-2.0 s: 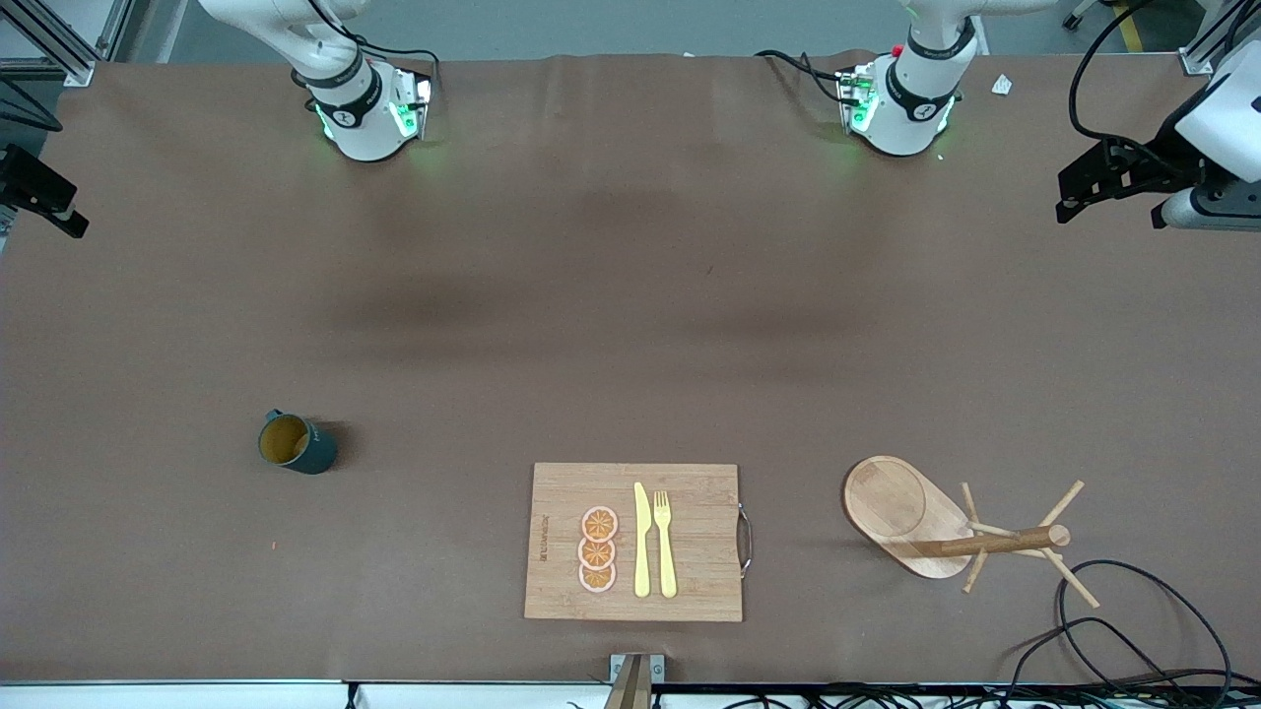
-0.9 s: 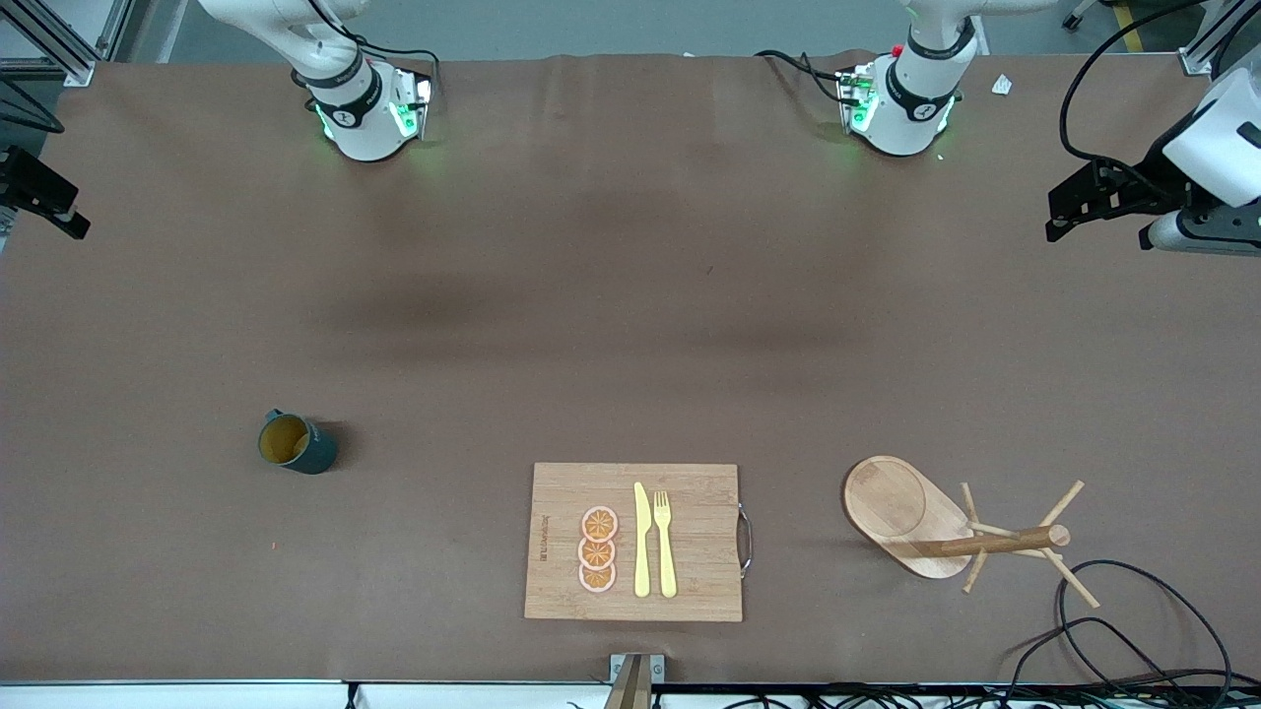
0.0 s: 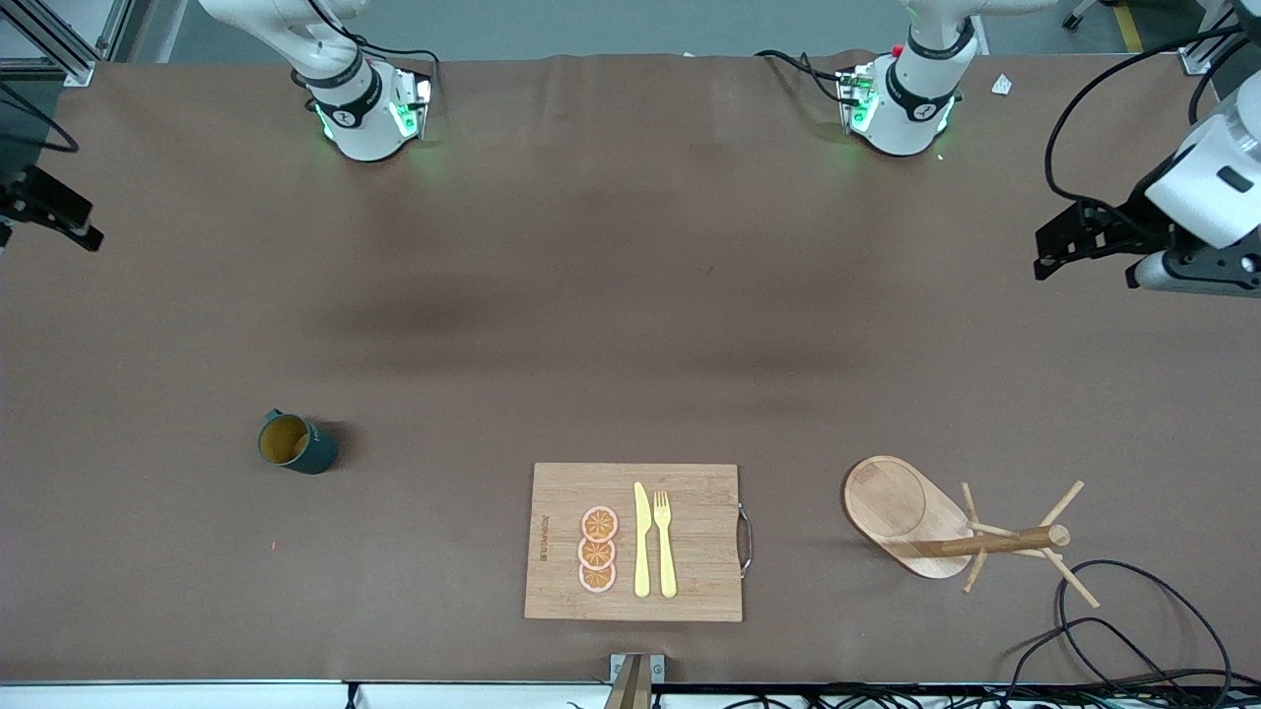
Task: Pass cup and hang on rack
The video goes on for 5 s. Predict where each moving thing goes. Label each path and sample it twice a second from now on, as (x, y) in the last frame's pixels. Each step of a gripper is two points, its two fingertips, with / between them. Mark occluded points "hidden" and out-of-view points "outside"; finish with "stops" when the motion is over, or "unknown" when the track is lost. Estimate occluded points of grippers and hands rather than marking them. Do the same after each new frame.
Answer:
dark teal mug: (297, 443) (297, 443) (297, 443) (297, 443) (299, 445) (331, 447) (439, 423) (565, 375) (646, 354) (667, 354) (676, 356)
robot's left gripper: (1041, 273)/(1126, 280) (987, 301)/(1068, 307) (979, 319)/(1058, 324) (986, 321)/(1065, 326) (994, 323)/(1074, 326) (992, 328)/(1073, 333) (985, 326)/(1066, 331) (987, 324)/(1068, 330) (987, 324)/(1068, 330) (994, 326)/(1075, 330) (1015, 330)/(1096, 332)
robot's right gripper: (8, 239)/(94, 243) (142, 338)/(213, 338) (253, 424)/(313, 422) (279, 435)/(330, 434) (305, 434)/(315, 434) (322, 445)/(325, 445) (448, 412)/(450, 412) (590, 347)/(593, 346) (661, 322)/(664, 321) (685, 335)/(688, 334) (687, 340)/(703, 335)

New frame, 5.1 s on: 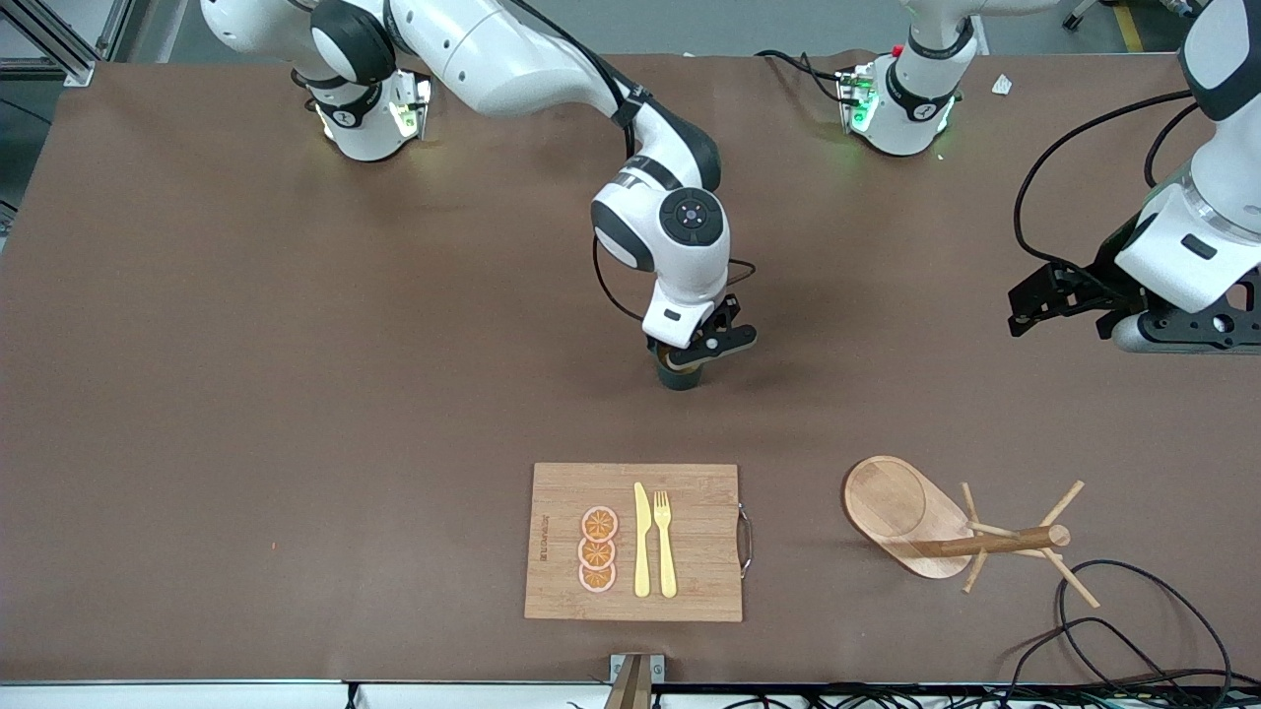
robot's left gripper: (1015, 330)/(1096, 332) (1015, 330)/(1096, 332) (933, 314)/(1014, 321) (824, 306)/(900, 306) (726, 310)/(793, 298) (638, 316)/(696, 295) (606, 323)/(653, 297) (611, 333)/(650, 304) (618, 340)/(653, 312) (626, 341)/(660, 313) (633, 342)/(665, 315)
robot's right gripper: (682, 345)/(707, 337) (618, 390)/(678, 380) (434, 462)/(501, 463) (253, 465)/(320, 481) (115, 412)/(185, 424) (35, 323)/(113, 329) (42, 261)/(122, 267) (42, 246)/(125, 250) (53, 241)/(135, 244) (46, 238)/(131, 240) (17, 234)/(106, 237)

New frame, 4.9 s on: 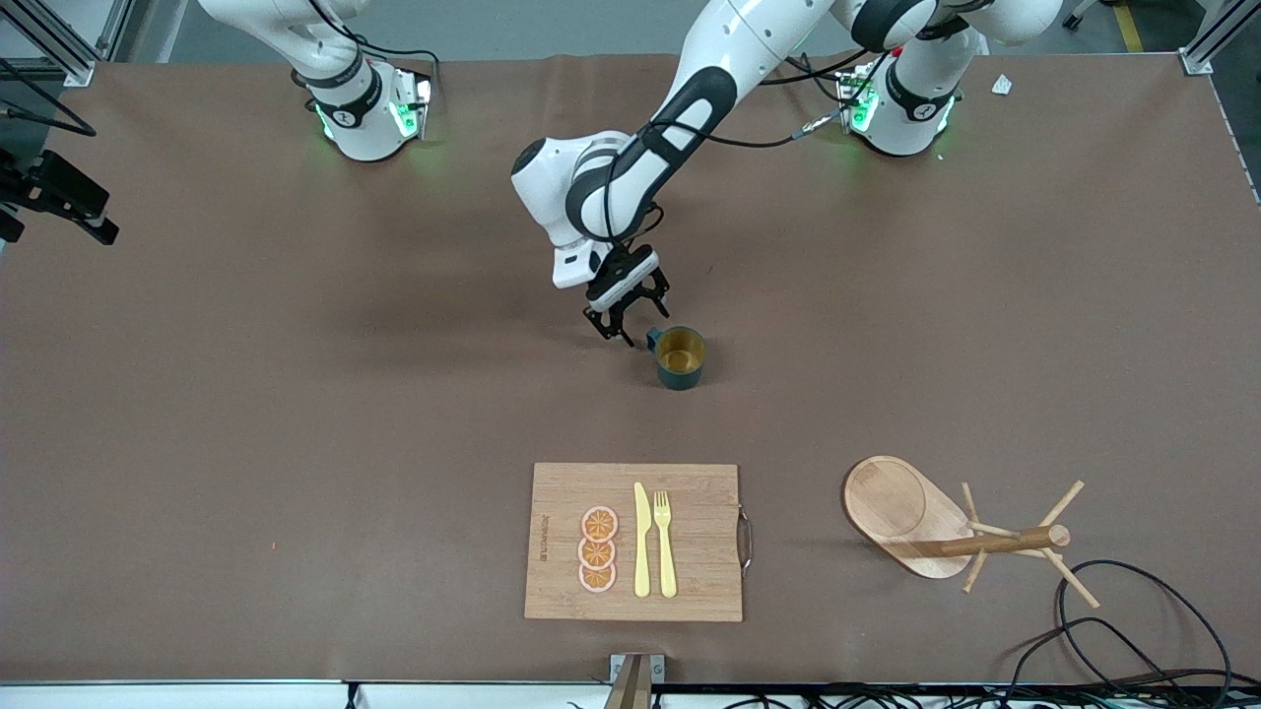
dark teal mug: (678, 356) (678, 356) (680, 359) (683, 362) (687, 374) (699, 385) (751, 393) (802, 400) (851, 418) (894, 457) (921, 483)
robot's left gripper: (632, 341)/(664, 314) (646, 351)/(675, 326) (652, 355)/(677, 332) (659, 350)/(671, 339) (652, 354)/(661, 347) (667, 369)/(677, 360) (726, 367)/(736, 356) (773, 376)/(780, 363) (842, 401)/(845, 386) (909, 441)/(907, 425) (922, 472)/(919, 456)

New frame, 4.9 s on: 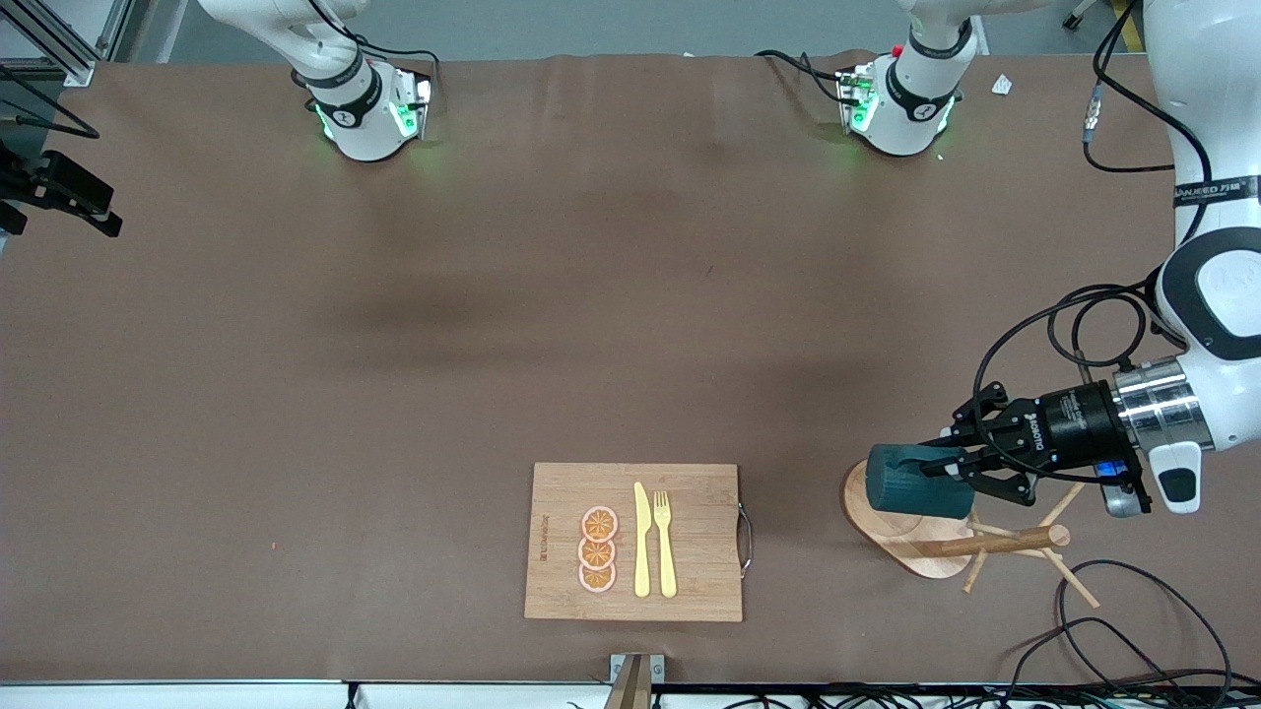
dark teal mug: (920, 481) (922, 488) (924, 497) (941, 509) (959, 523) (964, 528) (973, 528) stops
robot's left gripper: (923, 470)/(921, 453) (922, 477)/(920, 461) (934, 489)/(930, 473) (947, 498)/(943, 483) (969, 509)/(964, 494) (975, 515)/(969, 500) (985, 516)/(979, 502) (983, 517)/(977, 502) (989, 517)/(983, 503) stops

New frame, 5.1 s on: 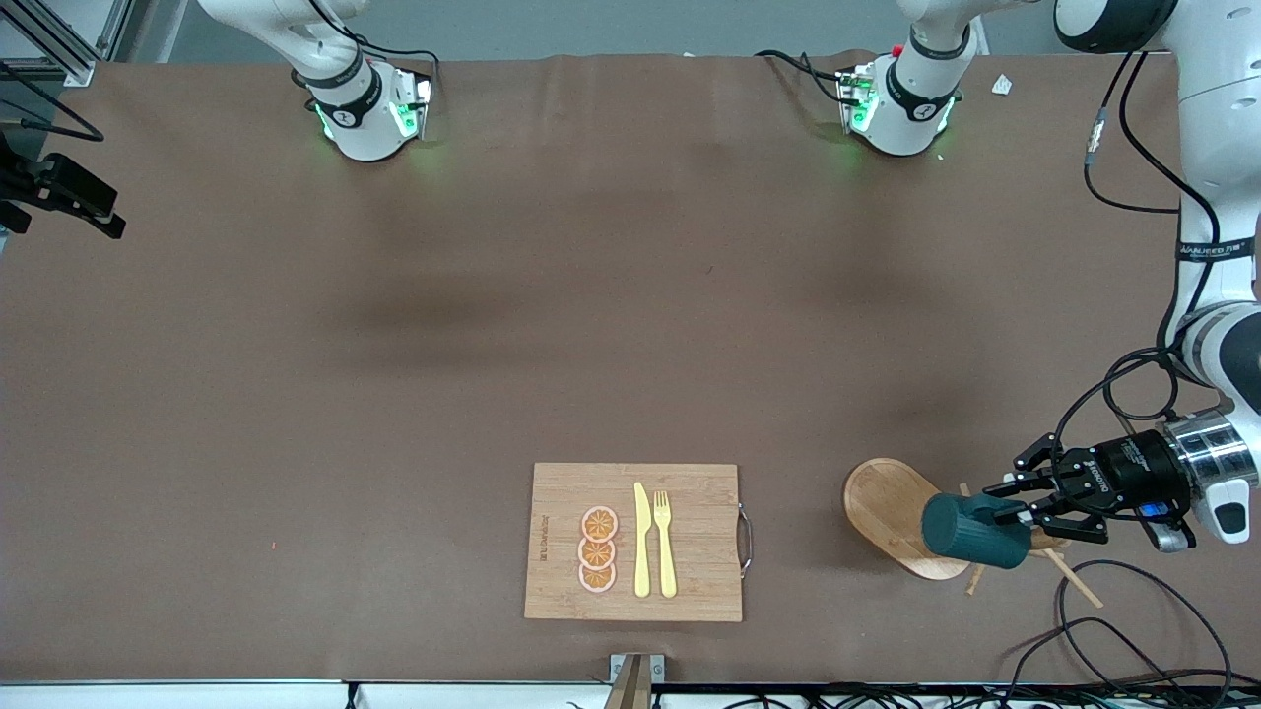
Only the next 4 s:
robot's left gripper: (996, 519)/(988, 498) (1024, 538)/(997, 478) (989, 495)/(989, 445) (957, 425)/(995, 392) (986, 358)/(1058, 340) (1064, 298)/(1153, 291) (1087, 235)/(1180, 225) (1072, 210)/(1163, 204) (1060, 212)/(1148, 210)

